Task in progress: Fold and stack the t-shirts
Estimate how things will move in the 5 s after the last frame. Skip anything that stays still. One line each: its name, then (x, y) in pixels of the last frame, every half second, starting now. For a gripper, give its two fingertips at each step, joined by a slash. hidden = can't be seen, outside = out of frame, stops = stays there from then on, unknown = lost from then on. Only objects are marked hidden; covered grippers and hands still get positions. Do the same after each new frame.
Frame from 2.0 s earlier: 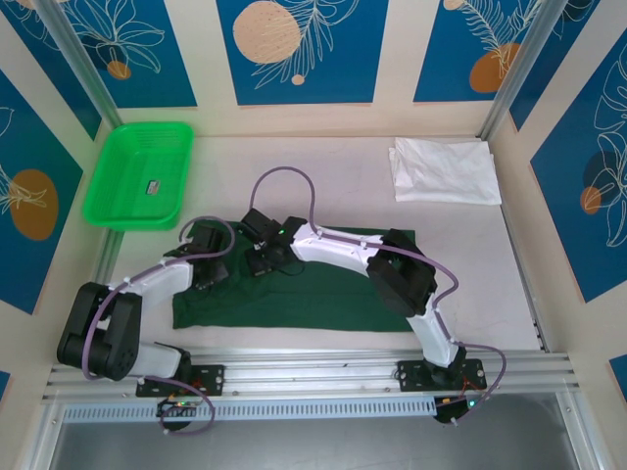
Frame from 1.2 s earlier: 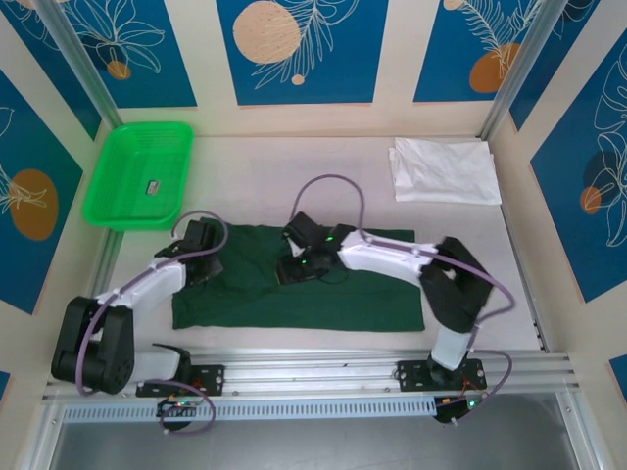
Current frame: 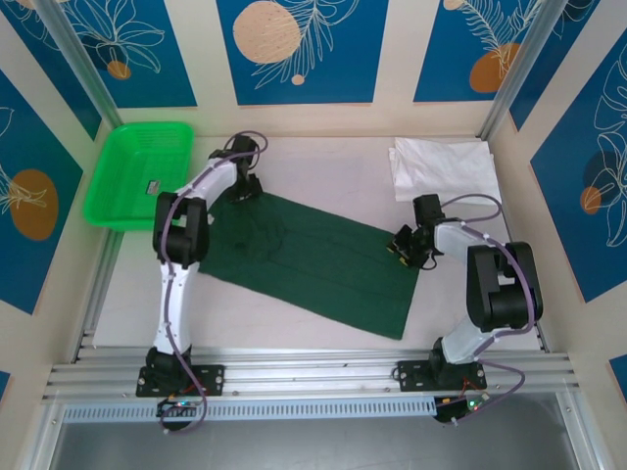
dark green t-shirt: (308, 261) (316, 258) (313, 255) (312, 255) (316, 249) (315, 248) stops
robot's left gripper: (244, 201)/(252, 198) (266, 182)/(277, 179) (261, 169)/(284, 161) (233, 220)/(251, 213) (247, 211)/(263, 205) (301, 183)/(317, 180) (286, 175)/(303, 171) (277, 168)/(301, 160) (260, 180)/(287, 174) (246, 319)/(261, 317) (249, 338)/(263, 335)
robot's right gripper: (392, 249)/(401, 257) (397, 271)/(406, 281) (385, 270)/(403, 280) (349, 317)/(366, 318) (334, 317)/(351, 318) (281, 320)/(297, 323) (262, 314)/(279, 317) (260, 314)/(283, 314) (338, 301)/(360, 306) (369, 328)/(384, 334) (363, 330)/(376, 336)

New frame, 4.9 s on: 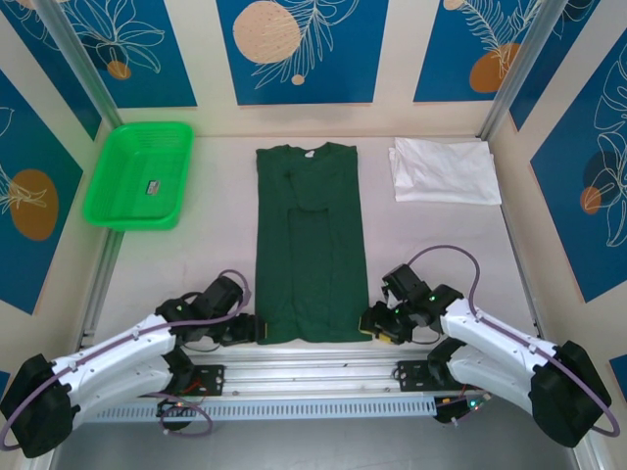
dark green t-shirt: (311, 247) (311, 247) (311, 247) (310, 235) (309, 224) (308, 219) (308, 214) (308, 211) (306, 212) (300, 223) (295, 248)
robot's left gripper: (249, 337)/(263, 334) (257, 337)/(267, 335) (262, 337)/(262, 337) (258, 341)/(258, 341) (257, 280)/(257, 280) (261, 232)/(261, 232) (257, 224)/(258, 224) (243, 208)/(259, 201) (277, 253)/(290, 251) (262, 277)/(275, 274) (234, 309)/(249, 306)
robot's right gripper: (363, 329)/(377, 335) (363, 334)/(373, 338) (368, 335)/(369, 335) (366, 337)/(366, 337) (359, 274)/(359, 274) (358, 227)/(358, 227) (357, 217)/(358, 218) (365, 212)/(373, 222) (338, 255)/(346, 260) (336, 274)/(343, 278) (328, 308)/(338, 313)

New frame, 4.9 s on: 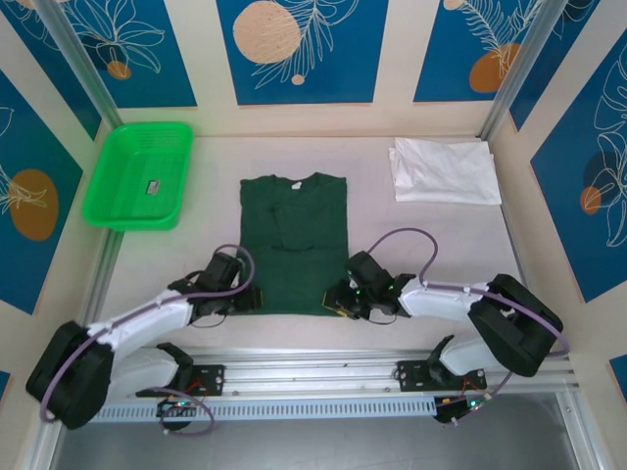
dark green t-shirt: (294, 246) (299, 256) (299, 256) (299, 256) (299, 256) (299, 258) (303, 269) (304, 260) (304, 243) (304, 231) (307, 216)
robot's left gripper: (242, 303)/(256, 300) (221, 317)/(241, 310) (232, 327)/(247, 320) (234, 327)/(244, 322) (241, 322)/(244, 321) (245, 323)/(245, 323) (242, 337)/(242, 337) (252, 290)/(252, 290) (250, 241)/(250, 241) (256, 198)/(256, 198) (248, 191)/(268, 173)
robot's right gripper: (328, 304)/(337, 308) (343, 312)/(362, 320) (360, 316)/(376, 323) (358, 317)/(370, 322) (358, 317)/(359, 317) (356, 322)/(356, 322) (366, 339)/(366, 339) (364, 297)/(364, 297) (364, 242)/(364, 242) (355, 197)/(355, 197) (362, 176)/(373, 190)

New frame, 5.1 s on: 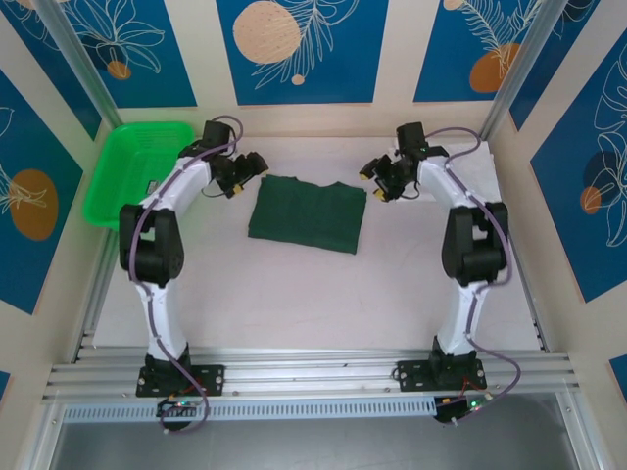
dark green t-shirt: (308, 213) (308, 213) (303, 237) (298, 261) (293, 279) (289, 276) stops
robot's left gripper: (245, 188)/(266, 173) (288, 214)/(299, 210) (281, 256)/(292, 252) (259, 291)/(274, 287) (253, 262)/(262, 260) (242, 249)/(258, 243) (250, 263)/(265, 258) (269, 294)/(279, 292) (243, 301)/(254, 298) (212, 307)/(233, 297) (207, 288)/(238, 277)
robot's right gripper: (362, 178)/(374, 192) (325, 225)/(333, 230) (322, 263)/(330, 266) (339, 286)/(353, 289) (323, 241)/(330, 243) (338, 236)/(345, 240) (322, 281)/(332, 283) (291, 293)/(294, 294) (312, 302)/(317, 304) (323, 290)/(339, 297) (328, 258)/(357, 265)

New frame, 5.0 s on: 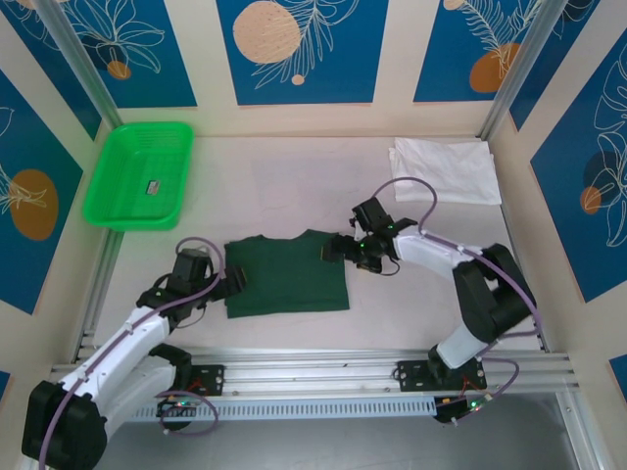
dark green t-shirt: (287, 274) (287, 274) (288, 272) (320, 243) (360, 200) (390, 160) (409, 151) (415, 144) (423, 145) (435, 156) (441, 164)
robot's right gripper: (327, 258)/(357, 265) (321, 268)/(345, 268) (322, 266)/(324, 266) (362, 228)/(363, 228) (394, 176)/(395, 176) (405, 132)/(406, 132) (423, 125)/(424, 124) (434, 116)/(435, 116) (449, 117)/(450, 117) (459, 138)/(460, 138) (468, 139)/(499, 141)

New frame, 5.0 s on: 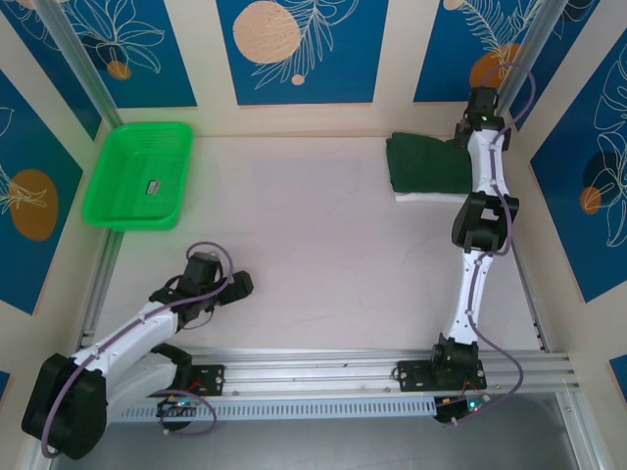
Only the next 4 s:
robot's left gripper: (216, 294)/(246, 283) (216, 293)/(247, 283) (214, 250)/(246, 243) (164, 191)/(205, 183) (177, 226)/(213, 224) (187, 224)/(220, 226) stops
robot's right gripper: (467, 140)/(498, 141) (440, 140)/(474, 150) (378, 182)/(414, 183) (401, 215)/(435, 216) (401, 223)/(434, 224) (396, 222)/(428, 220) (391, 232)/(423, 229) (399, 214)/(431, 214) (398, 216)/(431, 216)

